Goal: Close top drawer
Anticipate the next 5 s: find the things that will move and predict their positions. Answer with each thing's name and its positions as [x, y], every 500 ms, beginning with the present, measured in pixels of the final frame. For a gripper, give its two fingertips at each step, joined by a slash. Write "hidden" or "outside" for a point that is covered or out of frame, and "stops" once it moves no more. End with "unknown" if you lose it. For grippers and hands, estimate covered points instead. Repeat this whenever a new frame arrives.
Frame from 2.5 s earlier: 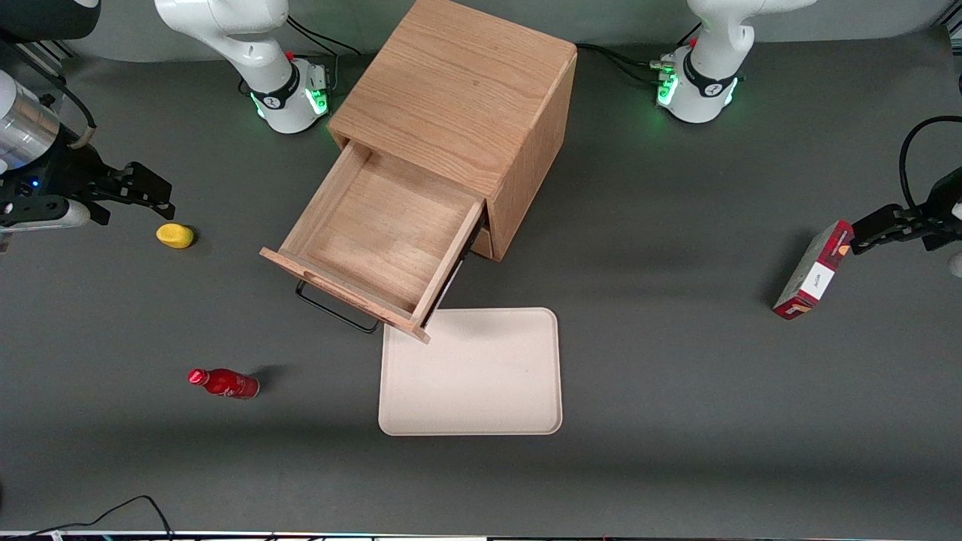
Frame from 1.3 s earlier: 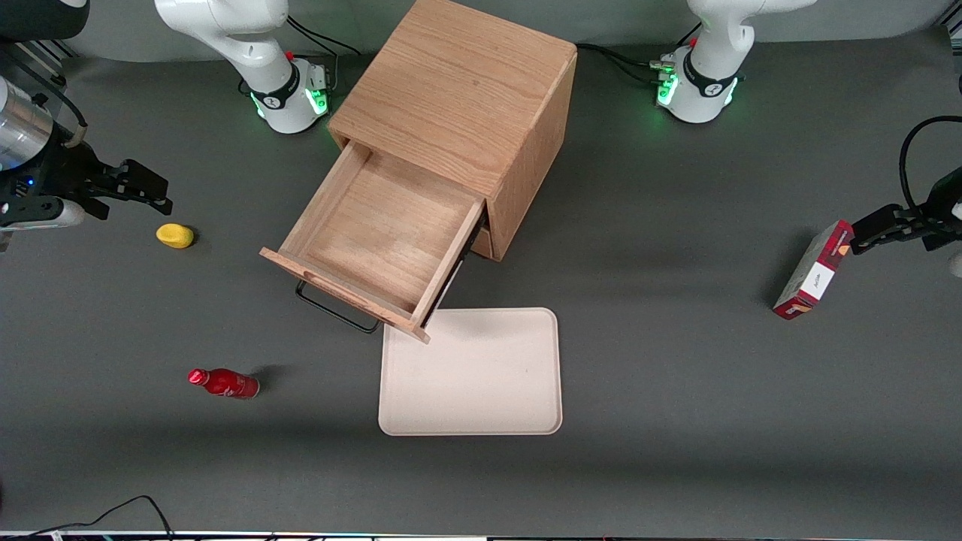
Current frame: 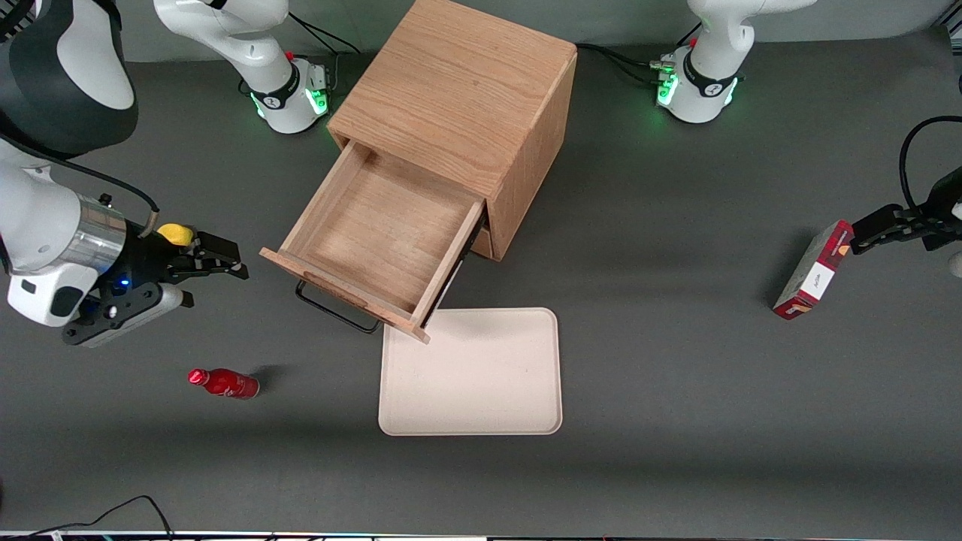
gripper: [195, 301]/[245, 274] [219, 314]/[259, 273] [258, 315]/[287, 273] [278, 327]/[302, 286] [283, 337]/[308, 297] [297, 341]/[321, 302] [309, 340]/[332, 300] [316, 347]/[339, 308] [318, 348]/[342, 310] [319, 347]/[344, 310] [326, 342]/[351, 306]

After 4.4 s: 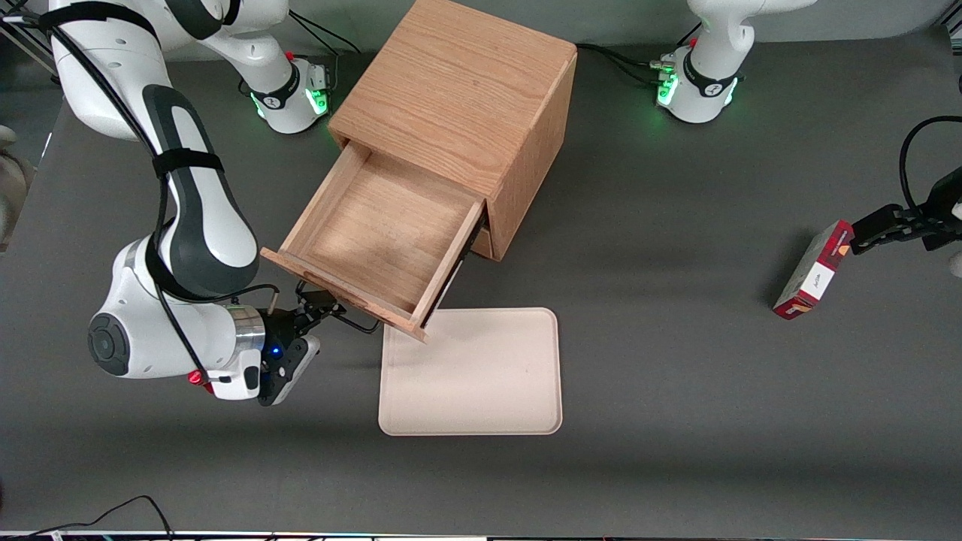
wooden top drawer: [385, 239] [387, 236] [394, 225] [401, 213] [407, 204] [414, 193] [419, 184] [421, 180] [419, 182] [420, 181] [427, 171]
gripper: [318, 347]/[343, 311] [325, 343]/[350, 307] [335, 329]/[361, 295] [336, 314]/[364, 282] [342, 305]/[370, 274] [349, 291]/[378, 262] [364, 277]/[395, 250] [367, 277]/[397, 250] [366, 284]/[392, 251] [364, 285]/[388, 249] [372, 273]/[395, 236]

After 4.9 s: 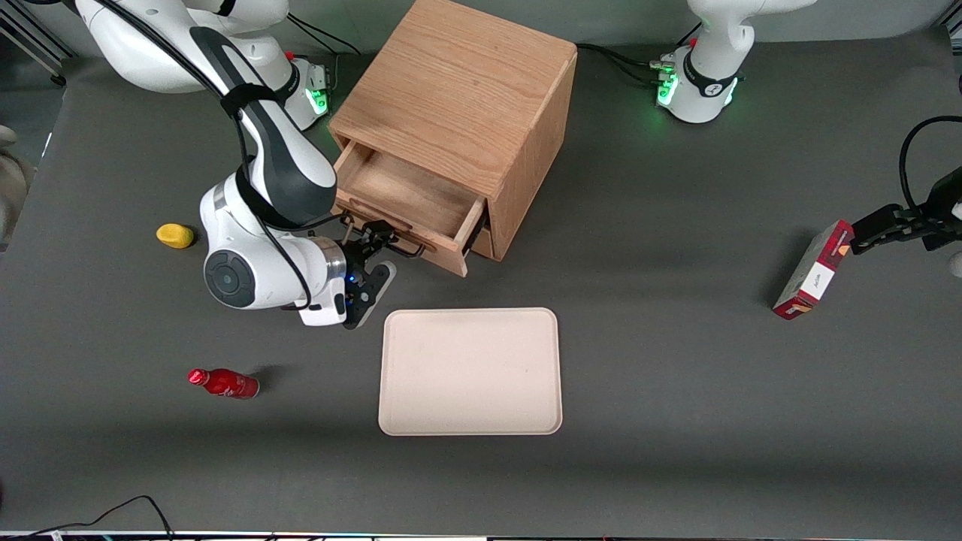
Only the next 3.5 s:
wooden top drawer: [425, 173] [435, 159] [440, 149] [445, 140] stops
gripper: [371, 274]/[394, 238] [381, 260]/[404, 223] [389, 250]/[413, 213] [397, 240]/[421, 205] [406, 232]/[431, 197] [406, 231]/[431, 197] [368, 223]/[401, 187] [217, 228]/[269, 200]

